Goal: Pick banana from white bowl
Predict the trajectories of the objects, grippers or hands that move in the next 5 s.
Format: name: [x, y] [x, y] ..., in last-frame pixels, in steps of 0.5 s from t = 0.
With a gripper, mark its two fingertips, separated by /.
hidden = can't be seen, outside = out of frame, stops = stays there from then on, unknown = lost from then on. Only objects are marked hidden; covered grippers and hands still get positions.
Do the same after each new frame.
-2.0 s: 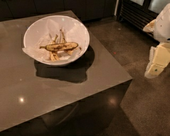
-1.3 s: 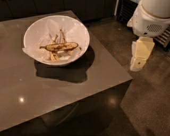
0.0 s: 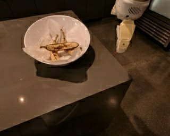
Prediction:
robot gripper: [120, 51]/[112, 13] [114, 43]/[105, 8] [112, 42]/[104, 6] [102, 42]/[93, 9] [97, 41]/[88, 9] [88, 41]/[78, 11] [82, 41]/[72, 13] [77, 41]/[69, 16] [73, 40]/[66, 19] [70, 41]/[64, 22] [67, 42]/[62, 26]

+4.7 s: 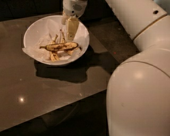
brown-spotted banana: [60, 47] [60, 47] [60, 47] [60, 47] [60, 47] [60, 47] [60, 48] [59, 48] [59, 48] [58, 49] [56, 51]
robot gripper: [69, 41]/[63, 23] [66, 43]/[61, 27] [65, 46]/[60, 35] [64, 50]/[61, 40] [64, 52]/[61, 42] [63, 52]/[61, 43] [62, 53]/[61, 45] [63, 53]/[61, 45] [63, 52]/[61, 45] [62, 54]/[60, 46] [61, 56]/[58, 48]

